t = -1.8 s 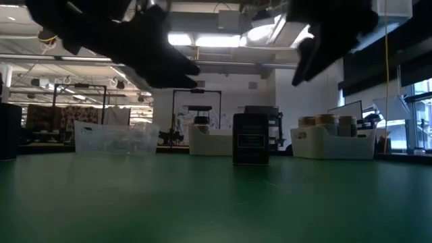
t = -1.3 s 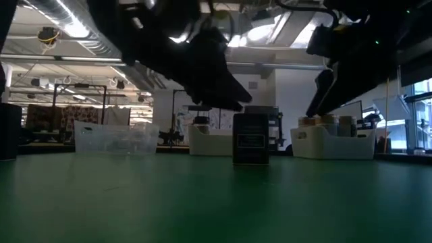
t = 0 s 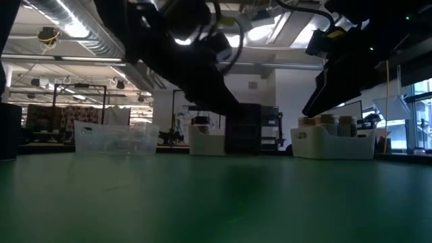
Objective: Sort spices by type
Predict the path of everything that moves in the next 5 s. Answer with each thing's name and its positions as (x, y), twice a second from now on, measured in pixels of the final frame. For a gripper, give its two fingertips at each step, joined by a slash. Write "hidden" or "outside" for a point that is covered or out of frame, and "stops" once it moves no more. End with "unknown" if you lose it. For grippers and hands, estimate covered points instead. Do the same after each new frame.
black rectangular spice tin: (243, 129) (162, 86) (81, 43) hidden hidden hidden hidden hidden hidden hidden hidden
robot's left gripper: (243, 117)/(244, 115) (204, 67)/(201, 60) (107, 29)/(95, 11) outside outside outside outside outside outside (69, 26)/(65, 14) (50, 82)/(45, 75)
robot's right gripper: (307, 115)/(304, 113) (305, 114)/(303, 112) (299, 110)/(299, 108) (297, 109)/(299, 106) (297, 108)/(300, 106) (296, 108)/(300, 106) (296, 108)/(300, 106) (296, 108)/(300, 107) (297, 108)/(300, 106) (286, 101)/(289, 98) (285, 105)/(286, 104)

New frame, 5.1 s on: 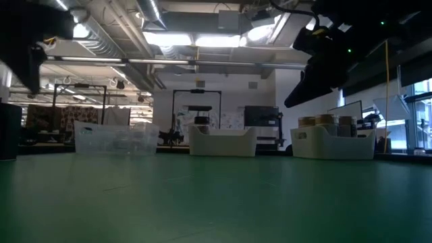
black spice tin: (7, 132) (7, 132) (7, 132) (7, 132) (11, 108) (18, 73) hidden hidden hidden hidden hidden
robot's left gripper: (38, 92)/(31, 86) (25, 100)/(10, 93) (15, 113)/outside (3, 122)/outside (5, 109)/outside (23, 28)/(10, 14) outside outside outside outside outside
robot's right gripper: (285, 105)/(286, 104) (286, 105)/(285, 104) (286, 105)/(285, 104) (286, 105)/(285, 104) (286, 105)/(285, 104) (286, 105)/(285, 104) (286, 104)/(286, 105) (284, 110)/(286, 109) (286, 127)/(286, 123) stops

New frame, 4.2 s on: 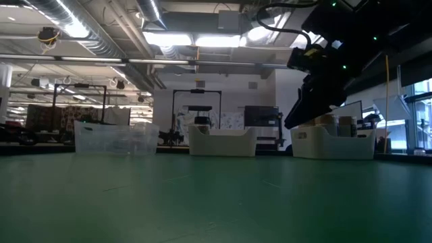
robot's left gripper: outside outside outside outside (108, 23)/(96, 12) (179, 68)/(175, 63) (198, 43)/(194, 36) (203, 71)/(199, 67) (204, 71)/(200, 67) stops
robot's right gripper: (286, 127)/(286, 123) (283, 125)/(284, 122) (283, 125)/(284, 122) (282, 122)/(283, 122) (284, 121)/(286, 123) (329, 103)/(327, 108) (369, 89)/(366, 95) (425, 92)/(421, 100) outside outside outside

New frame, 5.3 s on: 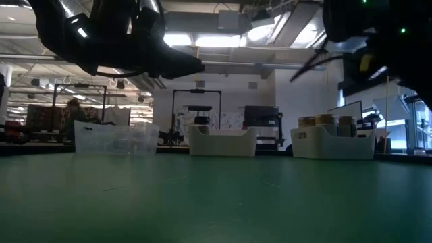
small corked glass spice jar: hidden hidden hidden hidden hidden hidden (424, 146) (407, 154) (405, 156) (406, 156) (383, 155)
robot's right gripper: outside outside outside outside (430, 134)/outside outside (422, 144)/outside (361, 127)/(376, 123) (406, 134)/(395, 130) (417, 164)/(405, 156) (382, 166)/(378, 160)

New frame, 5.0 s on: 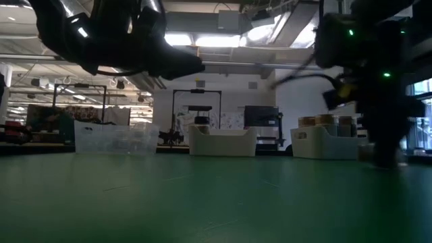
small corked glass spice jar: (383, 155) (279, 143) (273, 146) (272, 147) (272, 148) (272, 148) (272, 148) (264, 144) (219, 111) (163, 105) (138, 112)
robot's left gripper: (205, 68)/(201, 63) (205, 65)/(202, 57) (205, 64)/(201, 53) (205, 69)/(200, 58) (243, 106)/(245, 98) (276, 119)/(282, 113) (275, 142)/(281, 140) (275, 136)/(279, 135) (231, 96)/(233, 97) (165, 89)/(170, 90) (135, 106)/(142, 108)
robot's right gripper: (382, 166)/(378, 160) (274, 151)/(277, 149) (255, 162)/(259, 158) (252, 146)/(257, 141) (278, 98)/(280, 101) (299, 106)/(304, 104) (299, 109)/(305, 107) (299, 109)/(305, 108) (299, 111)/(305, 109) (295, 123)/(302, 119) (294, 124)/(302, 120)

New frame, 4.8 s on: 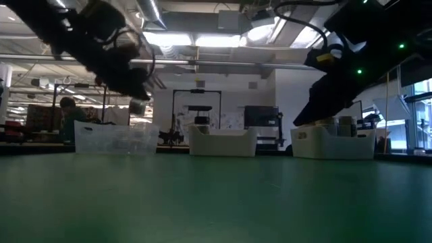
small corked glass spice jar: (138, 105) (137, 122) (135, 137) (133, 140) stops
robot's left gripper: (142, 97)/(148, 98) (137, 111)/(145, 111) (138, 126)/(145, 126) (136, 135)/(143, 135) (133, 134)/(145, 135) (144, 107)/(154, 105) (163, 78)/(167, 73) (184, 68)/(187, 62) (194, 70)/(195, 64) (193, 76)/(194, 71) (193, 80)/(193, 76)
robot's right gripper: (295, 124)/(302, 120) (293, 125)/(302, 121) (293, 125)/(302, 122) (293, 125)/(302, 122) (293, 126)/(302, 123) (294, 126)/(302, 123) (294, 127)/(302, 125) (294, 128)/(301, 126) (305, 111)/(307, 117) (386, 94)/(398, 106) outside

